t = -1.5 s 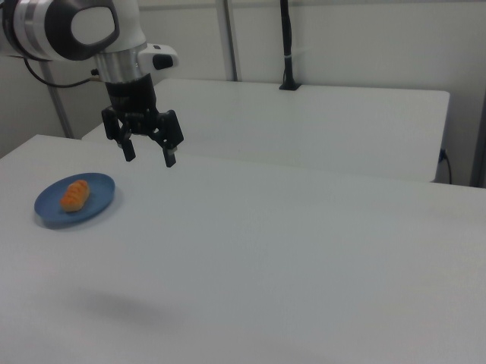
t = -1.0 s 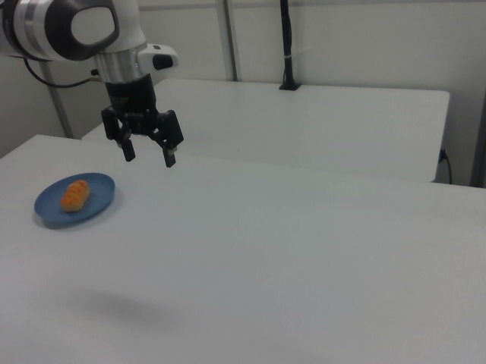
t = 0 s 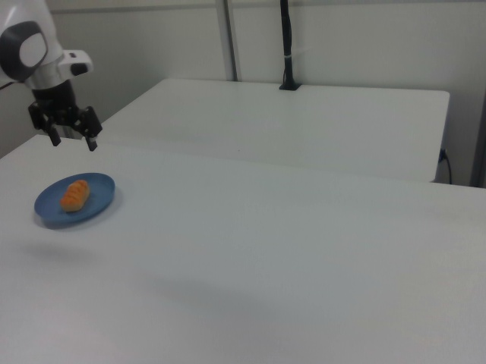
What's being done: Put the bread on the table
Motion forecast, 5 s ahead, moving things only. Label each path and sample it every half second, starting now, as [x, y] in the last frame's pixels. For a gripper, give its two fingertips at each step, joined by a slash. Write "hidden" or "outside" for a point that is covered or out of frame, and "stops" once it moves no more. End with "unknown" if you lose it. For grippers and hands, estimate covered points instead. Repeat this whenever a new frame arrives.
bread roll: [75, 196] [75, 196] [75, 196] [74, 196] [73, 196] [89, 191] [133, 177] [186, 189] [243, 210] [299, 230] [314, 236]
gripper: [94, 150]/[61, 145] [81, 162]/[52, 161] [79, 181]/[51, 181] [87, 195]/[60, 196] [81, 198]/[66, 198] [72, 191]/[69, 191] [123, 175]/[120, 175] [202, 186]/[198, 186] [265, 215]/[261, 215] [309, 236]/[305, 235] [322, 240]/[306, 238]

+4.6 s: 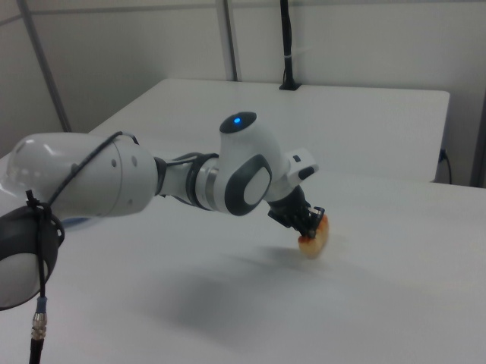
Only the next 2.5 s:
gripper: [316, 238]/[311, 237] [325, 237]/[301, 235] [307, 207]/[273, 206] [205, 161]/[173, 158] [146, 160]/[113, 155] [148, 178]/[115, 170]

